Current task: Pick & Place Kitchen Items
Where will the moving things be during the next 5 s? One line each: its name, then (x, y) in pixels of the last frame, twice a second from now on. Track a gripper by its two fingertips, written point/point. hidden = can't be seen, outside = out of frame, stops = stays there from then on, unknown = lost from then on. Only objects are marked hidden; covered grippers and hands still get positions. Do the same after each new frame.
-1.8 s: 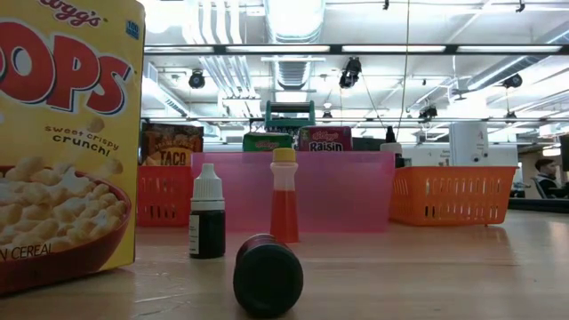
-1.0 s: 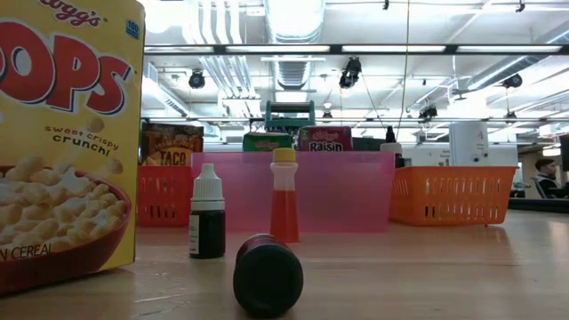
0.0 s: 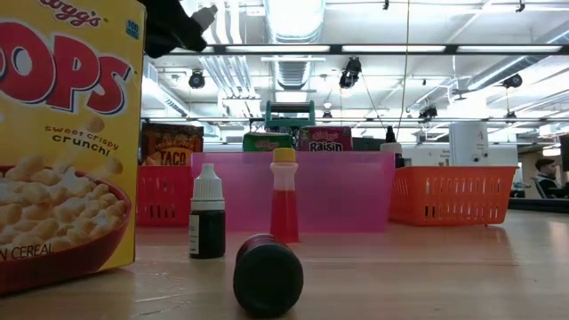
small dark dropper bottle with white cap: (196, 23) (201, 12) (228, 1) hidden hidden (246, 0) (361, 43) (429, 98) (438, 123) (435, 126) (420, 122)
robot's left gripper: (206, 23)/(201, 11) outside outside outside outside outside (231, 29)/(227, 20) (222, 8)/outside outside stops
robot's right gripper: outside outside outside outside outside outside (367, 32)/(366, 36) (429, 88)/(429, 90) (443, 121)/(443, 123) (433, 119)/(433, 122) (422, 119)/(422, 121)

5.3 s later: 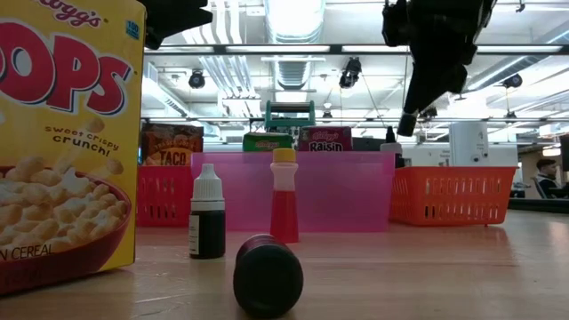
small dark dropper bottle with white cap: (409, 119) (409, 133) (407, 133) hidden hidden hidden hidden hidden hidden hidden hidden
robot's right gripper: (408, 112)/(409, 115) (408, 125)/(409, 128) (406, 126)/(407, 129) (428, 162)/(429, 164) (424, 195)/(426, 194) (422, 195)/(423, 194) (414, 190)/(417, 188) (419, 158)/(420, 159) (429, 85)/(428, 87) (438, 69)/(438, 69) (445, 87)/(445, 87)

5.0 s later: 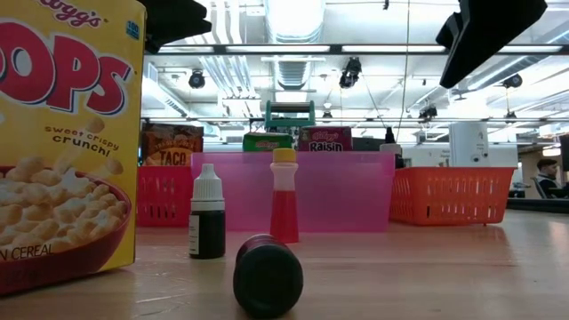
robot's left gripper: (213, 8)/outside (213, 8)/outside (213, 8)/outside (213, 9)/outside (212, 13)/outside (212, 15)/(207, 1) (212, 15)/(207, 1) (212, 14)/outside (197, 26)/(182, 4) (234, 26)/outside (213, 1)/outside
robot's right gripper: (445, 87)/(445, 87) (428, 74)/(428, 74) (437, 61)/(437, 61) (393, 30)/(393, 30) (410, 29)/(410, 29) (426, 63)/(426, 63) (431, 62)/(431, 62) (433, 66)/(433, 66) (438, 78)/(438, 78) (441, 83)/(441, 83) (447, 83)/(447, 83)

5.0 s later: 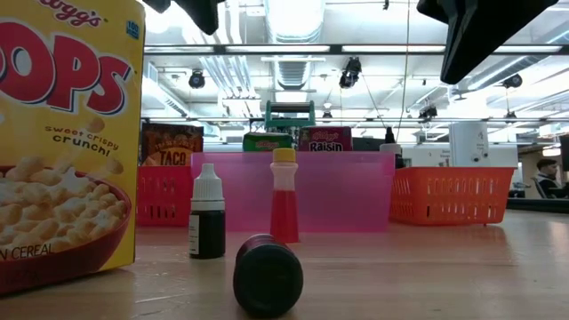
robot's left gripper: (213, 1)/outside outside outside outside outside outside outside outside outside (21, 45)/outside (18, 62)/(58, 11)
robot's right gripper: (447, 83)/(447, 83) (449, 87)/(449, 87) (433, 86)/(433, 86) (442, 83)/(442, 83) (464, 90)/(464, 90) (486, 65)/(486, 65) (508, 60)/(508, 60) (522, 84)/(522, 84) stops

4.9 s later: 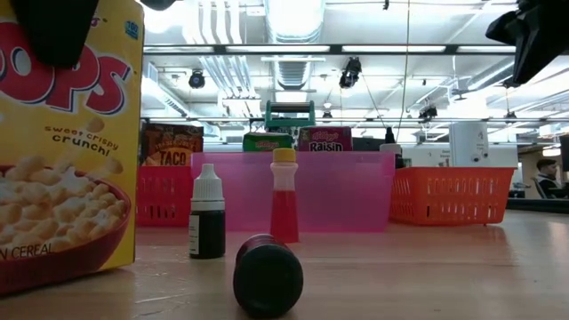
yellow Corn Pops cereal box: (53, 138) (57, 121) (132, 74) (207, 27) (224, 58) (241, 89) (258, 120) (261, 151) (264, 164) (265, 169) (266, 172)
robot's left gripper: (16, 64)/(60, 8) (31, 37)/outside outside outside (249, 29)/(244, 27) (260, 59)/(252, 56) (264, 104)/(259, 101) (265, 134)/(262, 133) (267, 147)/(265, 146) (268, 147)/(266, 146) (273, 118)/(270, 114)
robot's right gripper: (520, 83)/(520, 83) (518, 82)/(518, 82) (517, 82)/(517, 82) (513, 81)/(513, 81) (504, 64)/(504, 64) (510, 68)/(510, 68) (508, 68)/(508, 68) (507, 68)/(507, 68) (508, 68)/(507, 68) (508, 70)/(508, 70) (512, 79)/(512, 79)

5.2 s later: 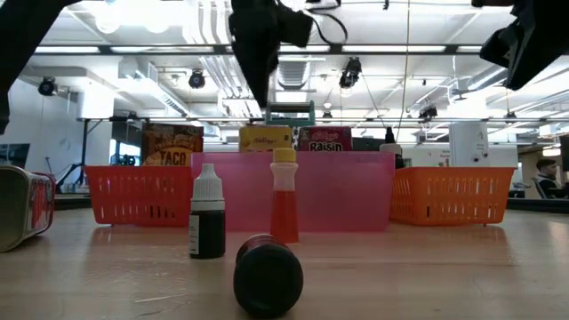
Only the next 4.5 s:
robot's left gripper: (262, 95)/(260, 90) (242, 35)/(244, 26) (172, 2)/outside outside outside outside outside outside outside outside
robot's right gripper: (514, 89)/(514, 89) (516, 95)/(516, 95) (513, 93)/(513, 93) (513, 92)/(513, 92) (514, 92)/(514, 92) (513, 93)/(513, 93) (472, 103)/(472, 103) (444, 88)/(444, 88) (465, 43)/(465, 43) (478, 35)/(478, 35)

